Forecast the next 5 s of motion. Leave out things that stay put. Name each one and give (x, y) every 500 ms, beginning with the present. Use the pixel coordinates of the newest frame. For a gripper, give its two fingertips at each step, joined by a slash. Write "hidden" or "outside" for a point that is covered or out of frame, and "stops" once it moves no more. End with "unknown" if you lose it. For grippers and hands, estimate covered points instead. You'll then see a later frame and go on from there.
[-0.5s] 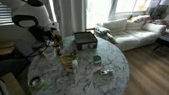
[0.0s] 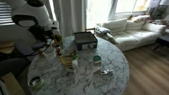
small translucent plastic cup: (50, 42) (50, 43) (51, 43) (51, 42) hidden hidden hidden hidden hidden hidden (46, 50)
gripper: (53, 40)/(51, 39) (52, 40)/(50, 39) (52, 41)/(50, 40) (52, 38)/(50, 38) (48, 39)/(45, 39) (49, 40)/(47, 39) (49, 37)/(47, 37) (49, 37)/(47, 37) (48, 36)/(46, 36) (49, 40)/(46, 40) (49, 45)/(46, 45)

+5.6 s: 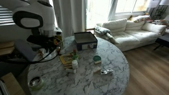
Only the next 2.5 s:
small translucent plastic cup: (47, 56) (45, 68) (43, 73) (45, 73) stops
gripper: (50, 53)/(48, 52) (49, 66)/(47, 65) (47, 71)/(45, 70) (50, 71)/(48, 70) (53, 69)/(48, 64) (54, 59)/(47, 54)

